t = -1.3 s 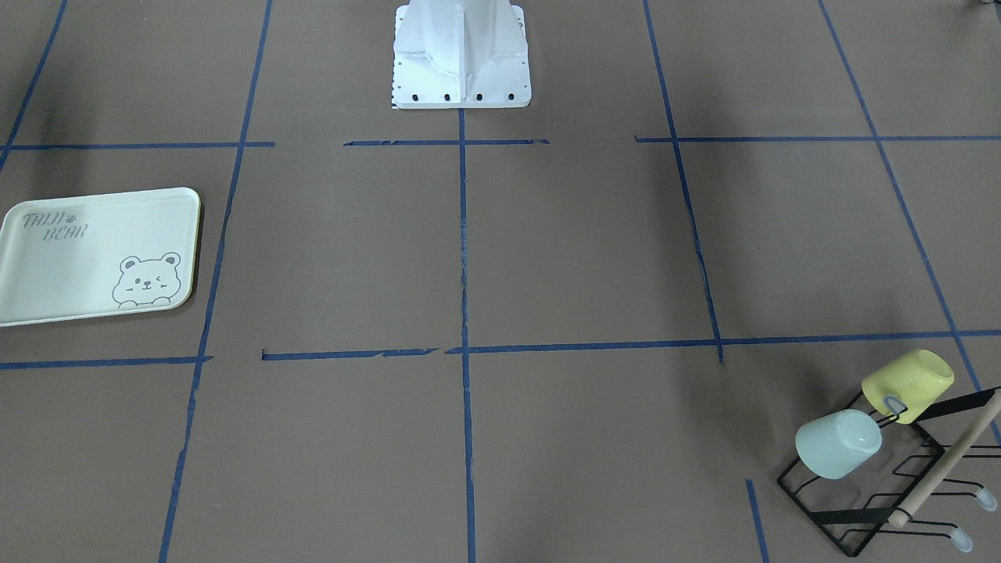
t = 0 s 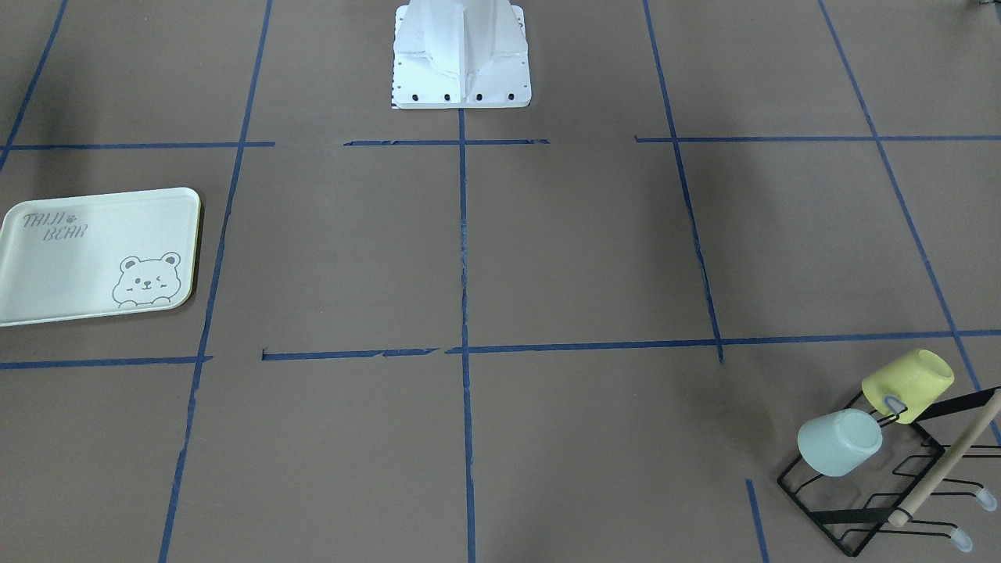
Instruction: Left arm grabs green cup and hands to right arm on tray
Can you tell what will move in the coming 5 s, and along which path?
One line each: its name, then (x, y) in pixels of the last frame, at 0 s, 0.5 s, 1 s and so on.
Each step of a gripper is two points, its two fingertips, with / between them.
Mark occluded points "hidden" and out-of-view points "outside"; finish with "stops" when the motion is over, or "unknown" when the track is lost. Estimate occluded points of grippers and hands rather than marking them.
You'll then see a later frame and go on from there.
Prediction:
robot's left gripper: outside outside/(982, 261) (973, 333)/(901, 341) (928, 400)/(858, 410) (907, 425)/(840, 436) (886, 431)/(820, 441) stops

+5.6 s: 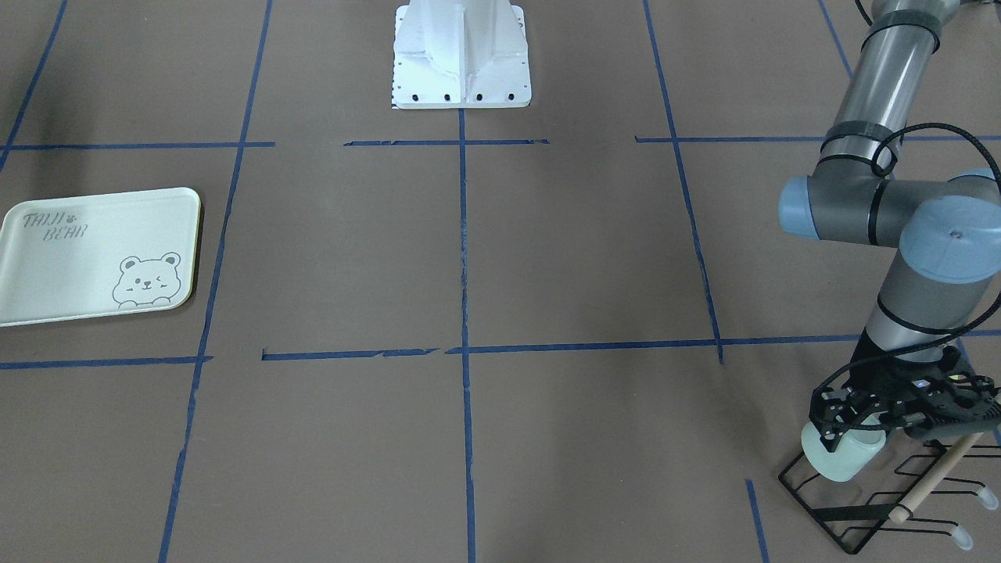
pale green cup: (845, 446) (883, 425) (858, 382) (796, 340) (705, 301) (614, 261) (565, 200) (519, 139) (503, 108) (494, 95) (489, 94)
robot's left gripper: (878, 438)/(831, 444) (921, 422)/(871, 429) (921, 357)/(872, 364) (832, 343)/(795, 354) (732, 320)/(702, 325) (638, 261)/(616, 255) (572, 202)/(554, 188) (534, 147)/(521, 127) (516, 118)/(506, 95) (512, 115)/(502, 94) (507, 116)/(497, 95)
robot's right gripper: outside outside outside outside (158, 240)/(110, 251) (297, 189)/(262, 214) (364, 107)/(347, 152) (400, 40)/(399, 98) (435, 54)/(433, 110) (446, 59)/(443, 115) (451, 52)/(448, 110)

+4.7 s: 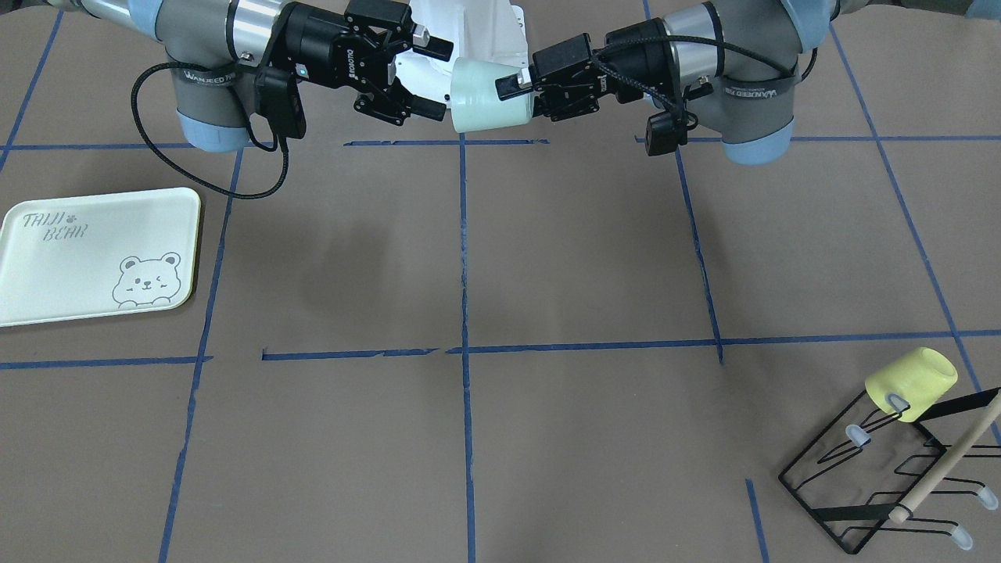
pale green cup: (491, 94) (488, 94) (484, 95) (482, 95) (482, 95) (481, 94) (480, 91) (478, 91) (467, 124) (432, 161) (334, 196)
robot's left gripper: (510, 115)/(499, 94) (505, 116)/(494, 96) (501, 115)/(491, 95) (500, 115)/(489, 95) (500, 115)/(489, 95) (500, 114)/(489, 95) (506, 115)/(492, 87) (511, 127)/(497, 101) (543, 205)/(527, 197) (635, 270)/(596, 277) (732, 212)/(670, 215)
robot's right gripper: (449, 55)/(447, 112) (453, 51)/(450, 109) (458, 49)/(455, 107) (465, 46)/(462, 101) (474, 60)/(472, 91) (478, 68)/(477, 81) (481, 70)/(481, 73) (479, 64)/(479, 66) (477, 76)/(476, 78) (451, 149)/(450, 151) (368, 183)/(366, 184)

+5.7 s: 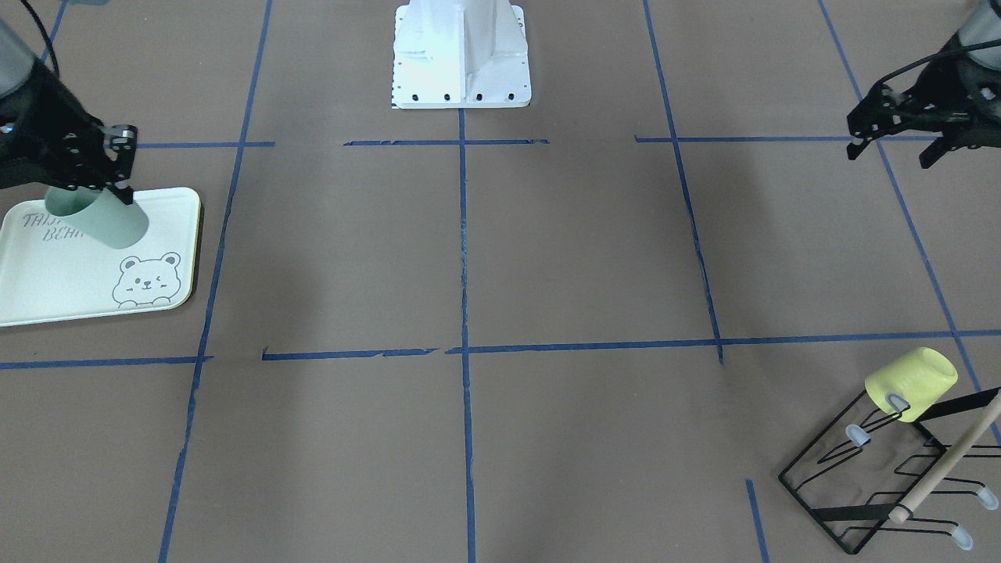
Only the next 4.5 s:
pale green cup: (97, 214) (58, 212) (20, 209) (11, 215) (34, 229) (56, 243) stops
robot's left gripper: (916, 163)/(849, 156) outside/(962, 127) outside outside outside outside outside outside outside outside
robot's right gripper: (144, 200)/(141, 201) (52, 190)/(50, 191) (35, 183)/(33, 184) (32, 211)/(30, 211) (86, 235)/(84, 236) (113, 235)/(95, 238) (91, 216)/(28, 226) outside outside outside

